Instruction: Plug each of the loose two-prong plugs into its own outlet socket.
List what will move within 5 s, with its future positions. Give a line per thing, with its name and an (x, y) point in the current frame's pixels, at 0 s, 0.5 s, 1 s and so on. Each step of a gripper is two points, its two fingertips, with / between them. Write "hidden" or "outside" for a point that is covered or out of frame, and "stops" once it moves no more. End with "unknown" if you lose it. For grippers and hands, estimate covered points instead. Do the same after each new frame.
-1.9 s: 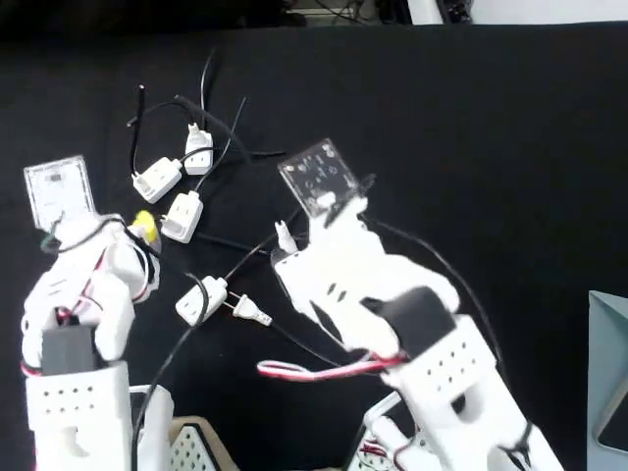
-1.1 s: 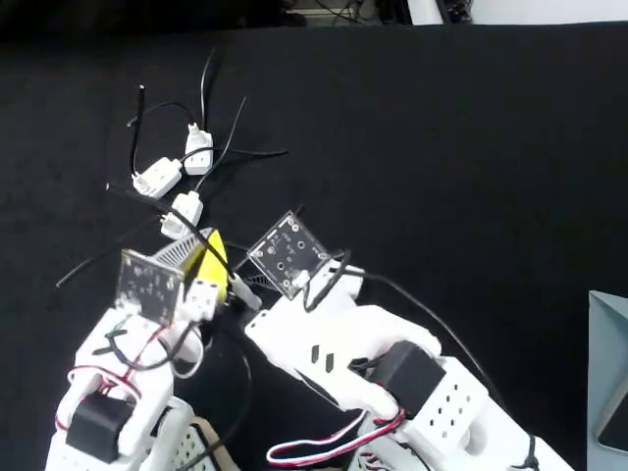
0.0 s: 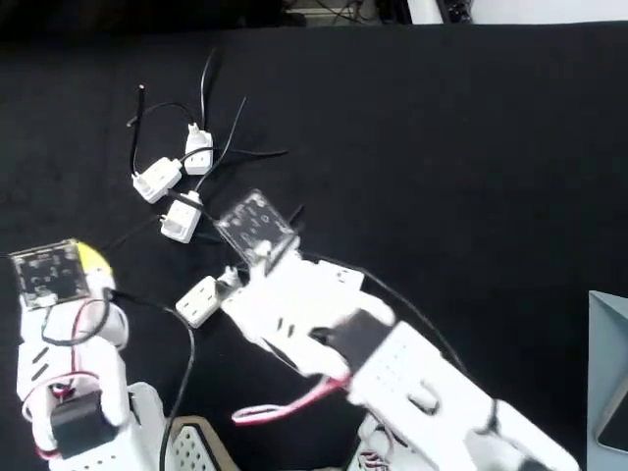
white two-prong plug with black cord: (234, 282) (197, 293) (188, 297) (188, 298) (188, 298) (188, 306) hidden hidden (193, 308) stops
left gripper: (77, 241)/(70, 243) (63, 267)/(54, 269) (61, 273)/(53, 275) (62, 274)/(54, 276) (62, 274)/(54, 276) (62, 274)/(54, 276) (62, 274)/(54, 276) (62, 274)/(54, 276) (61, 271)/(50, 274) (61, 264)/(41, 269) (60, 257)/(31, 265)
right gripper: (227, 290)/(241, 280) (193, 302)/(207, 290) (185, 305)/(199, 293) (185, 305)/(199, 294) (185, 306)/(198, 294) (185, 313)/(197, 299) (185, 316)/(195, 300) (188, 316)/(198, 300) (191, 314)/(201, 298) (192, 311)/(202, 293) (192, 307)/(204, 287)

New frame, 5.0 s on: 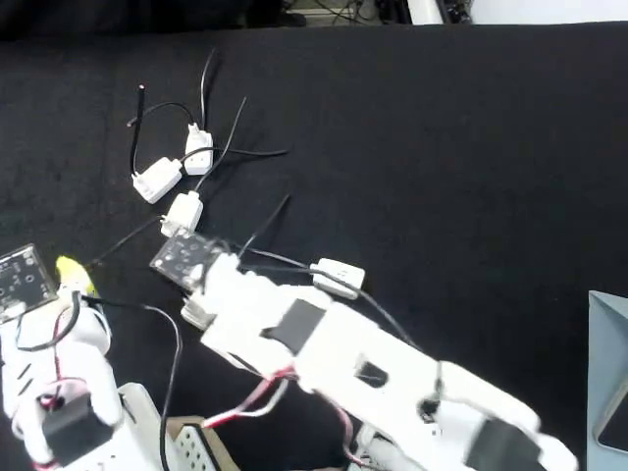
white two-prong plug with black cord: (195, 308) (195, 308) (195, 308) (195, 308) (196, 306) (198, 304) (201, 300) (203, 297) (205, 295) hidden hidden
white outlet socket with black cord: (205, 303) (205, 303) (205, 303) (205, 302) (207, 299) (207, 294) (202, 287) (196, 279) (193, 275) hidden hidden
left gripper: (60, 257)/(31, 265) (107, 220)/(50, 237) (220, 229)/(164, 223) (251, 292)/(199, 275) (235, 295)/(197, 280) (222, 296)/(195, 282) (217, 288)/(190, 276) (212, 281)/(185, 269) (210, 271)/(179, 259) (211, 256)/(172, 244) (213, 241)/(164, 230)
right gripper: (192, 307)/(204, 287) (261, 291)/(273, 272) (302, 263)/(316, 248) (300, 264)/(314, 249) (300, 264)/(314, 249) (300, 264)/(314, 249) (300, 264)/(314, 249) (300, 264)/(314, 249) (302, 264)/(316, 249) (307, 264)/(321, 249) (312, 264)/(326, 249)

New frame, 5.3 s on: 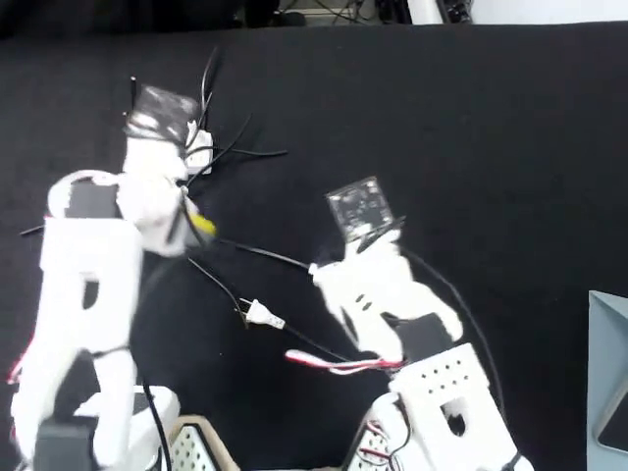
white two-prong plug with black cord: hidden hidden (147, 233) (146, 233) (144, 233) (141, 231) (135, 238) (132, 248) hidden hidden hidden
white outlet socket with black cord: hidden (132, 206) (132, 206) (132, 206) (131, 205) (129, 205) (124, 212) (120, 223) hidden hidden hidden
white two-prong plug with black cord: (262, 314) (262, 314) (262, 314) hidden hidden hidden hidden (255, 295) (264, 303) stops
left gripper: (214, 232)/(160, 221) (260, 322)/(229, 295) (279, 345)/(261, 307) (277, 339)/(265, 306) (274, 324)/(264, 302) (272, 300)/(261, 288) (277, 281)/(257, 272) (266, 267)/(237, 261) (228, 243)/(201, 241) (193, 240)/(173, 240) (185, 246)/(165, 245)
right gripper: (315, 264)/(329, 249) (381, 244)/(398, 233) (405, 230)/(420, 219) (405, 227)/(421, 216) (405, 227)/(420, 216) (404, 227)/(420, 216) (404, 227)/(420, 216) (379, 244)/(396, 233) (314, 287)/(335, 275) (259, 305)/(286, 296) (249, 305)/(280, 301)

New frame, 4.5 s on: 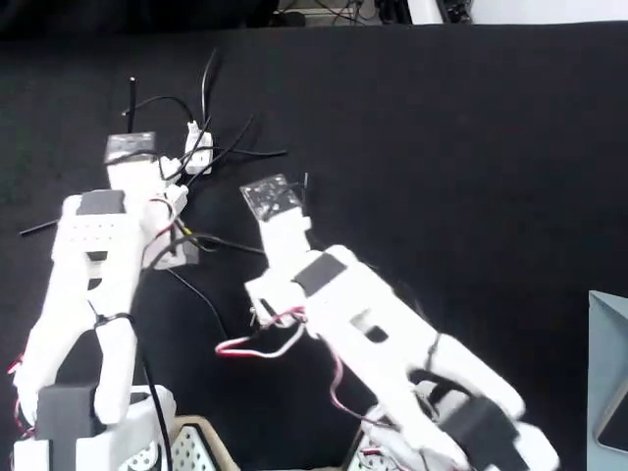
left gripper: (193, 240)/(173, 240) (185, 246)/(165, 245) (183, 252)/(165, 251) stops
right gripper: (259, 305)/(286, 296) (249, 305)/(280, 301) (253, 305)/(278, 303) (251, 304)/(273, 302) (249, 303)/(269, 302) (247, 302)/(267, 299) (247, 300)/(265, 292) (249, 303)/(266, 292) (248, 306)/(265, 293) (251, 305)/(268, 293) (257, 302)/(273, 291)

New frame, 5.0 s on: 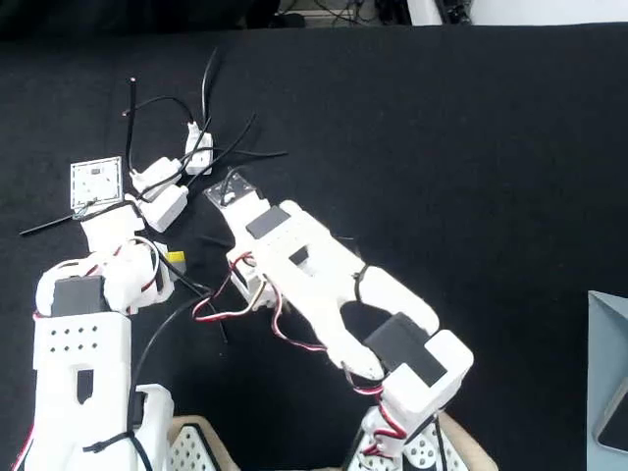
white two-prong plug with black cord: hidden hidden hidden (289, 251) (253, 272) hidden hidden hidden hidden hidden hidden
left gripper: (182, 254)/(165, 253) (182, 254)/(165, 253) (182, 254)/(165, 253) (182, 250)/(164, 249) (193, 239)/(155, 238) (205, 241)/(156, 239) (217, 246)/(160, 243) (228, 251)/(164, 246) (250, 258)/(198, 245) (273, 265)/(240, 242) (294, 272)/(276, 243)
right gripper: (257, 302)/(273, 291) (259, 298)/(275, 287) (262, 293)/(277, 283) (278, 267)/(294, 258) (246, 282)/(262, 269) (256, 278)/(272, 265) (279, 267)/(296, 254) (303, 255)/(319, 244) (333, 245)/(349, 234) (364, 234)/(380, 225) (383, 228)/(399, 220)

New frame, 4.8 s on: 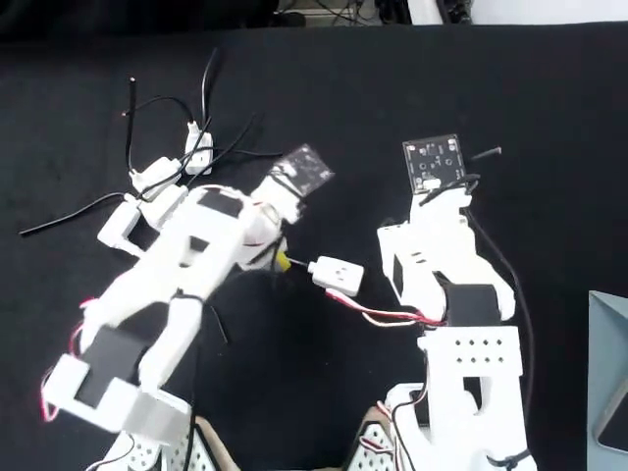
white outlet socket with black cord: (338, 275) (338, 275) (338, 274) (324, 250) (296, 265) (272, 288) (260, 298) (254, 291) (248, 285) stops
left gripper: (287, 269)/(265, 240) (303, 278)/(293, 246) (310, 273)/(311, 256) (300, 263)/(296, 250) (279, 281)/(272, 269) (260, 305)/(250, 294) (248, 313)/(235, 302) (235, 298)/(217, 289) (222, 284)/(199, 275) (188, 259)/(169, 256) (180, 253)/(162, 251)
right gripper: (383, 228)/(399, 220) (383, 228)/(399, 220) (383, 228)/(399, 220) (383, 228)/(399, 220) (383, 228)/(399, 220) (376, 233)/(392, 225) (354, 244)/(370, 235) (326, 254)/(342, 243) (299, 263)/(314, 252) (254, 276)/(268, 263) (240, 281)/(253, 268)

